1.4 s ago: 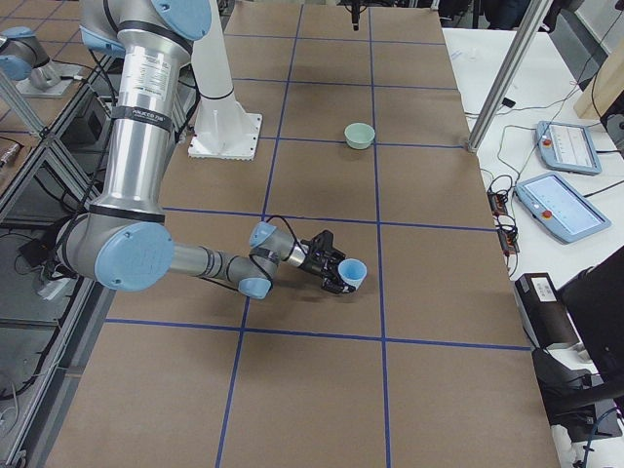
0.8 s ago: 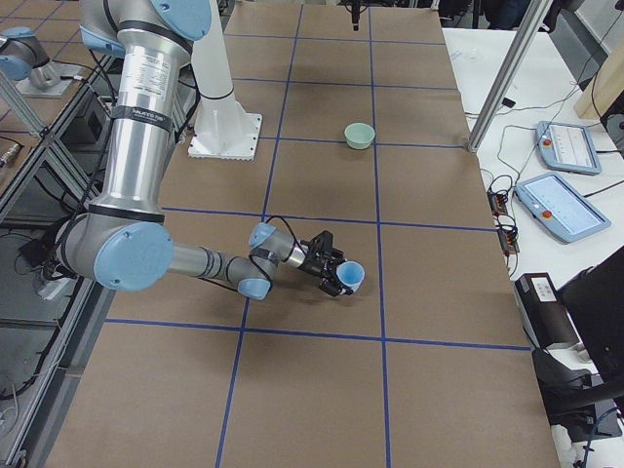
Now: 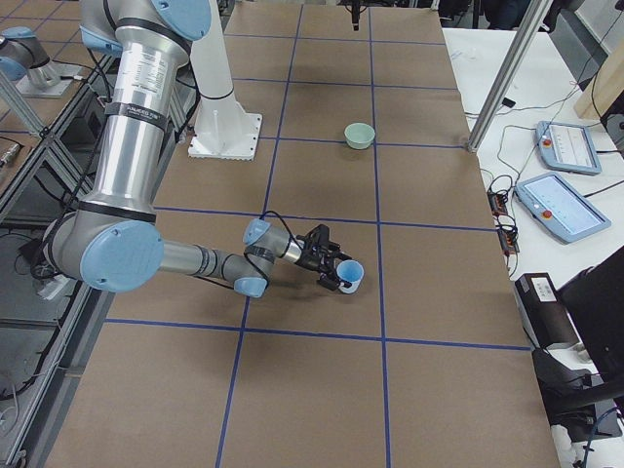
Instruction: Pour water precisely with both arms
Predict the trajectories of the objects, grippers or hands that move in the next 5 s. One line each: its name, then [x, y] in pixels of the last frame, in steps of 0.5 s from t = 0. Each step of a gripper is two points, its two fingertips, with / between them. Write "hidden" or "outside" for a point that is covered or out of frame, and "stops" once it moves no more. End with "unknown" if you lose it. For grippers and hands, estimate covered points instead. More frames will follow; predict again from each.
robot's left gripper: [357, 22]/[355, 32] [356, 22]/[355, 32] [356, 21]/[355, 32] [357, 21]/[355, 31] [359, 23]/[358, 33] [357, 53]/[359, 60] [352, 87]/[356, 96] [353, 107]/[356, 118] [353, 119]/[356, 130] [352, 127]/[353, 132] [352, 130]/[353, 131]
robot's right gripper: [351, 262]/[351, 285] [351, 253]/[353, 276] [351, 255]/[353, 278] [358, 257]/[360, 280] [381, 253]/[386, 279] [403, 252]/[411, 281] [393, 263]/[402, 294] [375, 272]/[379, 306] [371, 277]/[374, 310] stops

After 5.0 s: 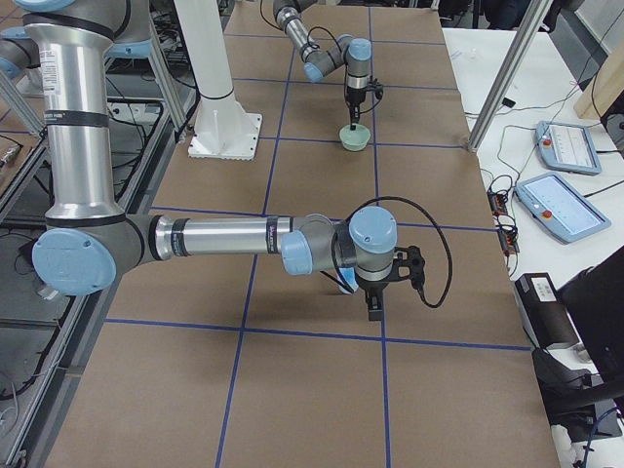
pale green bowl: [355, 137] [350, 112] [345, 86] [340, 65] [332, 56] [325, 48] stops
robot's left gripper: [352, 130]/[353, 131] [357, 114]/[357, 114] [348, 79]/[349, 79] [340, 58]/[340, 58] [333, 52]/[333, 52] [325, 43]/[325, 44] [324, 41]/[324, 41] [323, 41]/[323, 42] [326, 37]/[325, 42] [335, 25]/[333, 32] outside/[354, 9]

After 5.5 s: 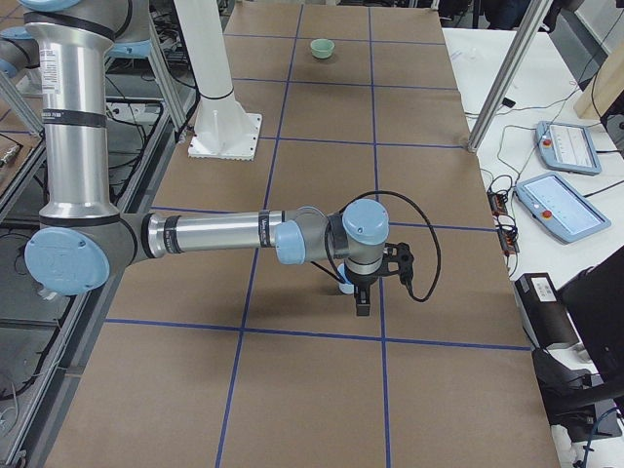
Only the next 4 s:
robot's right gripper: [359, 276]/[361, 309] [341, 275]/[344, 309] [334, 282]/[337, 316] [333, 283]/[336, 317] [333, 283]/[335, 317] [333, 285]/[335, 320] [336, 289]/[335, 323] stops

